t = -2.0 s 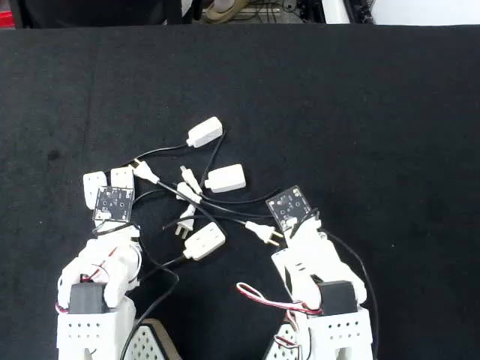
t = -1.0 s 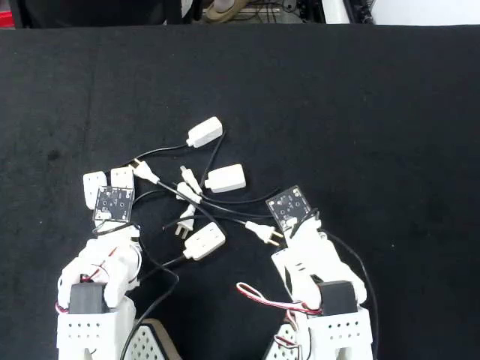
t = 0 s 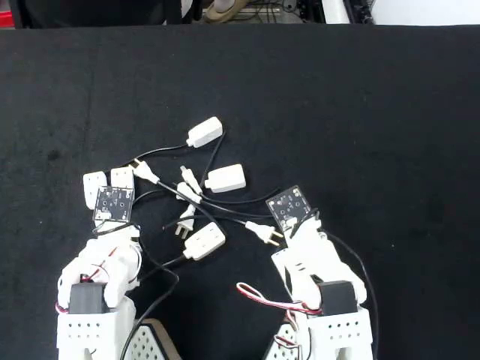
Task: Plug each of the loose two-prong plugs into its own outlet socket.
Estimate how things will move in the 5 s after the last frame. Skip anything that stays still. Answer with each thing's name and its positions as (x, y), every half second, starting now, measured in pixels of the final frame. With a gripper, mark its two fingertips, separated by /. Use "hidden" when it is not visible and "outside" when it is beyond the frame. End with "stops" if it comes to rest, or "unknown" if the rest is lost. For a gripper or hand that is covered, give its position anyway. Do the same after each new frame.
left gripper: (113, 214)/(121, 214) (113, 214)/(121, 214) (113, 214)/(121, 214) (113, 214)/(121, 214) (113, 214)/(121, 214) (113, 214)/(121, 214) (113, 214)/(121, 214) (113, 214)/(121, 214) (113, 214)/(121, 214) (107, 203)/(124, 203) (102, 193)/(127, 191)
right gripper: (287, 225)/(294, 221) (287, 225)/(294, 221) (287, 225)/(294, 221) (287, 225)/(294, 221) (287, 225)/(294, 221) (287, 225)/(294, 221) (287, 225)/(294, 221) (287, 225)/(294, 221) (287, 225)/(294, 221) (292, 215)/(300, 211) (298, 205)/(306, 201)

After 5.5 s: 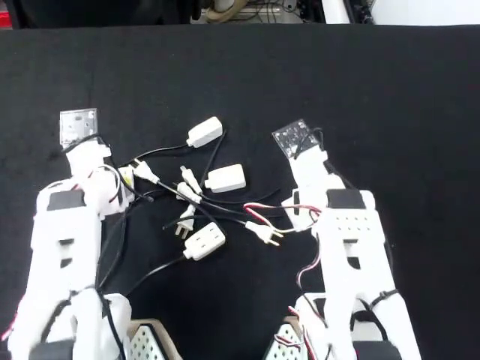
white two-prong plug with black cord: (263, 232) (263, 232) (263, 232) (263, 232) (263, 232) (263, 232) hidden (263, 232) (263, 232) hidden (273, 242)
left gripper: (97, 183)/(129, 181) (103, 182)/(135, 178) (107, 182)/(139, 177) (115, 185)/(143, 187) (126, 203)/(149, 218) (135, 244)/(150, 265) (140, 250)/(153, 272) (143, 252)/(156, 274) stops
right gripper: (304, 195)/(312, 191) (307, 196)/(315, 192) (310, 197)/(318, 193) (309, 200)/(317, 195) (293, 212)/(301, 203) (265, 231)/(271, 214) (259, 235)/(266, 217) (257, 237)/(265, 220) (260, 238)/(267, 223) (263, 243)/(269, 230) (272, 248)/(277, 236)

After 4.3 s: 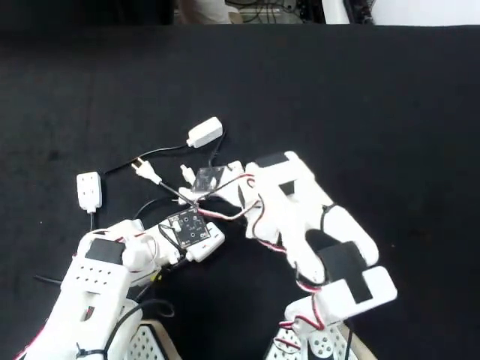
white two-prong plug with black cord: hidden (269, 243) (282, 240) (295, 236) (306, 233) (306, 233) (307, 241) (308, 248) (309, 226) hidden hidden
right gripper: (261, 240)/(268, 227) (267, 249)/(273, 237) (281, 246)/(286, 234) (295, 243)/(299, 230) (306, 240)/(310, 227) (306, 240)/(310, 228) (307, 248)/(312, 235) (309, 254)/(314, 242) (309, 233)/(315, 220) (279, 184)/(287, 173) (256, 160)/(265, 150)

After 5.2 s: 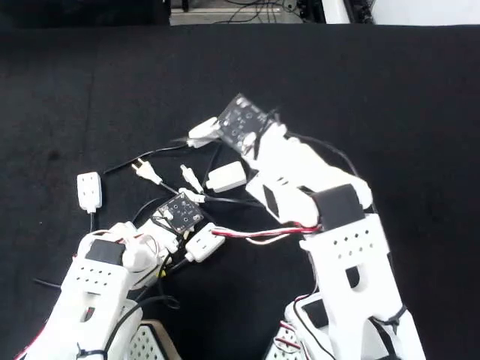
white two-prong plug with black cord: hidden hidden (254, 129) (218, 139) (185, 157) (172, 173) (178, 177) (187, 176) (198, 161) (178, 184) (177, 198)
left gripper: (145, 250)/(163, 272) (143, 247)/(165, 266) (140, 224)/(171, 237) (135, 189)/(176, 194) (137, 185)/(173, 189) (136, 192)/(170, 199) (136, 192)/(173, 197) (140, 193)/(178, 199) (155, 201)/(191, 211) (145, 197)/(179, 207) (134, 191)/(171, 197)
right gripper: (253, 154)/(263, 145) (262, 140)/(276, 132) (250, 135)/(264, 127) (216, 144)/(229, 136) (183, 162)/(197, 154) (169, 179)/(182, 170) (175, 183)/(187, 175) (183, 182)/(195, 176) (196, 167)/(209, 161) (175, 191)/(187, 184) (174, 205)/(187, 197)

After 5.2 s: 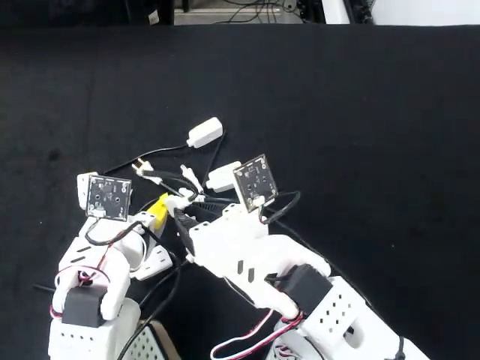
white two-prong plug with black cord: (177, 203) (177, 225) (183, 233) (199, 220) (211, 219) (213, 223) (211, 232) (211, 232) (208, 234) (205, 236) (202, 239)
left gripper: (130, 188)/(167, 193) (101, 211)/(131, 212) (85, 229)/(110, 229) (89, 240)/(112, 241) (95, 245)/(117, 249) stops
right gripper: (174, 211)/(187, 202) (173, 233)/(185, 224) (179, 240)/(190, 231) (196, 226)/(206, 218) (207, 225)/(217, 217) (209, 229)/(219, 220) (207, 239)/(218, 230) (208, 240)/(218, 231) (205, 241)/(216, 231) (202, 243)/(213, 233) (205, 248)/(217, 232)

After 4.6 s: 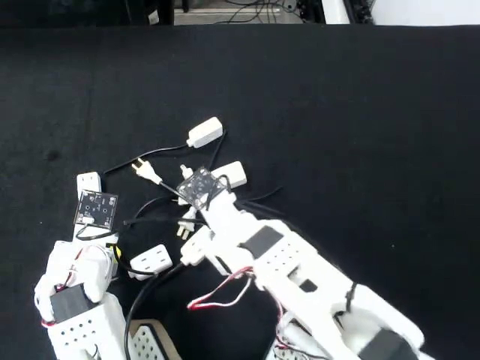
white two-prong plug with black cord: (204, 236) (201, 239) (204, 236) hidden hidden hidden hidden hidden (164, 185) (112, 169) (71, 156)
white outlet socket with black cord: (151, 263) (151, 263) (151, 263) hidden (151, 263) hidden hidden hidden hidden hidden (137, 250)
white outlet socket with black cord: (199, 246) (199, 246) (199, 246) (199, 246) (199, 246) (199, 246) hidden hidden hidden hidden (81, 171)
left gripper: (96, 245)/(119, 250) (96, 245)/(119, 250) (125, 237)/(147, 247) (167, 235)/(187, 253) (190, 232)/(209, 252) (189, 235)/(206, 256) (182, 232)/(198, 254) (174, 221)/(191, 242) (150, 208)/(170, 223) (105, 191)/(129, 194) (68, 178)/(95, 172)
right gripper: (202, 243)/(212, 233) (205, 250)/(218, 232) (271, 212)/(290, 201) (312, 199)/(330, 192) (321, 200)/(338, 195) (321, 202)/(338, 197) (319, 203)/(336, 198) stops

